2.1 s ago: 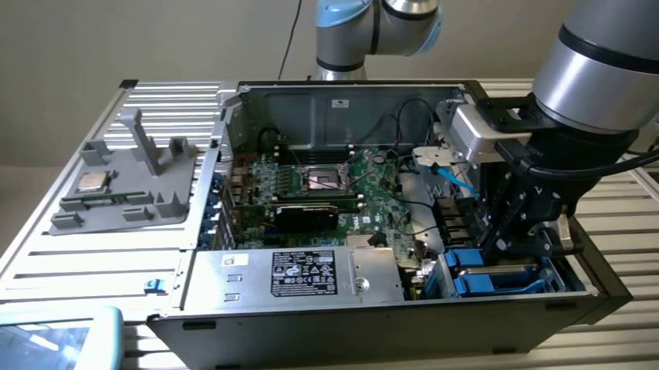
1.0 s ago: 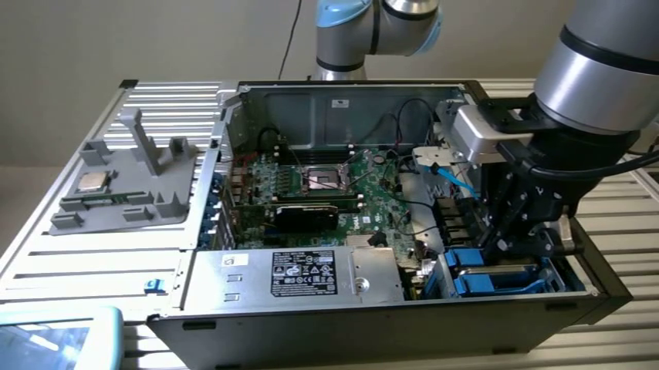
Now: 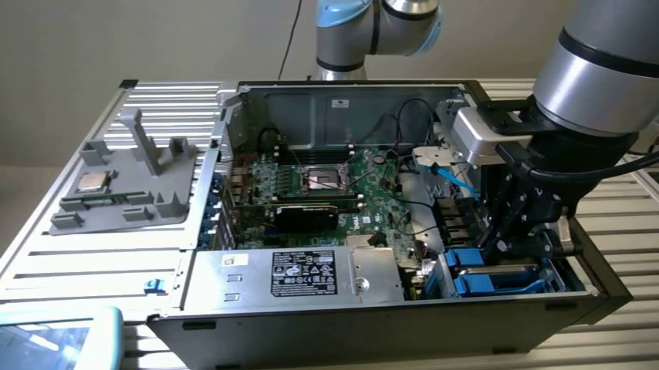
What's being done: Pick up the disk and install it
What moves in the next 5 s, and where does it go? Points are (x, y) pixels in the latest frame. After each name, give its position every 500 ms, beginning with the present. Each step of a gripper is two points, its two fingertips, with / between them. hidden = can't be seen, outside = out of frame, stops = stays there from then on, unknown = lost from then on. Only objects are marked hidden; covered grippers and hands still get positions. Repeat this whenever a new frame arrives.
gripper: (490, 247)/(493, 252) (490, 247)/(493, 252) (491, 247)/(493, 252) (489, 240)/(498, 256) (493, 234)/(502, 250) (503, 222)/(513, 238) (517, 214)/(529, 230) (526, 212)/(538, 228) stops

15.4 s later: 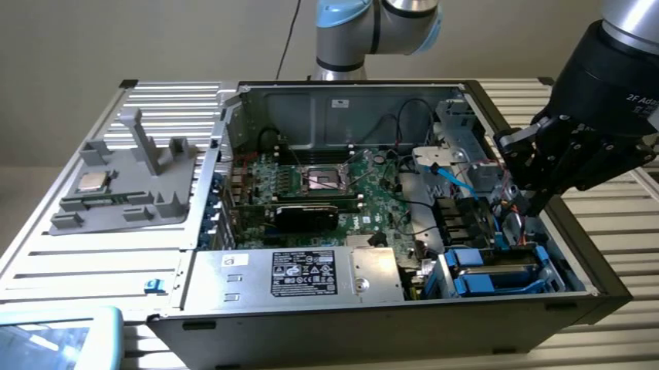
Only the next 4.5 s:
gripper: (525, 207)/(526, 207) (530, 208)/(530, 208) (528, 215)/(529, 215) (526, 221)/(527, 221) (524, 227)/(525, 227) (523, 235)/(524, 235) (520, 240)/(521, 240) (517, 242)/(518, 242) stops

